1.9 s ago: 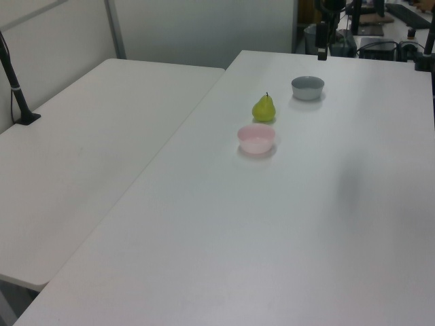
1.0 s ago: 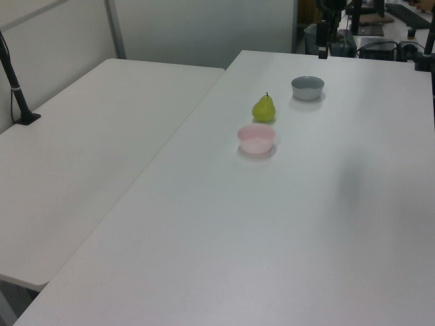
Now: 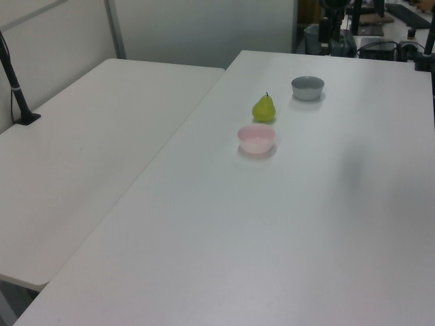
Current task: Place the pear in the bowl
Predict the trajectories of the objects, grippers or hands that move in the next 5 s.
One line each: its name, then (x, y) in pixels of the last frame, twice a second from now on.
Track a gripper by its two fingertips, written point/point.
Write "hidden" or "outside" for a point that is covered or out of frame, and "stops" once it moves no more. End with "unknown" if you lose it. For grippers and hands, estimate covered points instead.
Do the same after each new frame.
green pear: (264, 109) (264, 109) (264, 109) (264, 109) (264, 109) (264, 109) (264, 109) (263, 107) (261, 97) (261, 86) (266, 69)
gripper: (335, 39)/(325, 54) (330, 46)/(319, 60) (307, 64)/(296, 77) (288, 79)/(277, 92) (275, 86)/(263, 99) (272, 96)/(260, 109) (270, 104)/(259, 116) (268, 106)/(259, 116) (264, 96)/(255, 106) (265, 85)/(255, 95) (271, 66)/(261, 77)

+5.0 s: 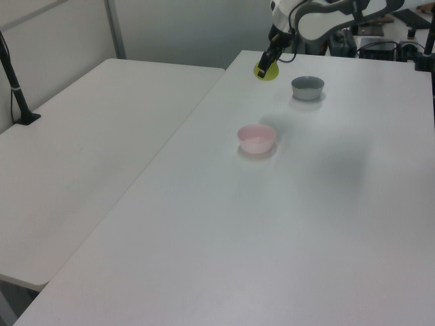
green pear: (266, 69) (260, 71) (255, 92) (262, 107) (260, 116) (258, 123) (259, 129) (261, 133) stops
gripper: (271, 66)/(261, 76) (265, 68)/(256, 78) (258, 89)/(250, 101) (265, 104)/(258, 117) (261, 113)/(255, 126) (259, 119)/(253, 133) (256, 125)/(251, 140) (257, 122)/(251, 140) (258, 109)/(250, 127) (269, 86)/(260, 103) (297, 58)/(287, 75)

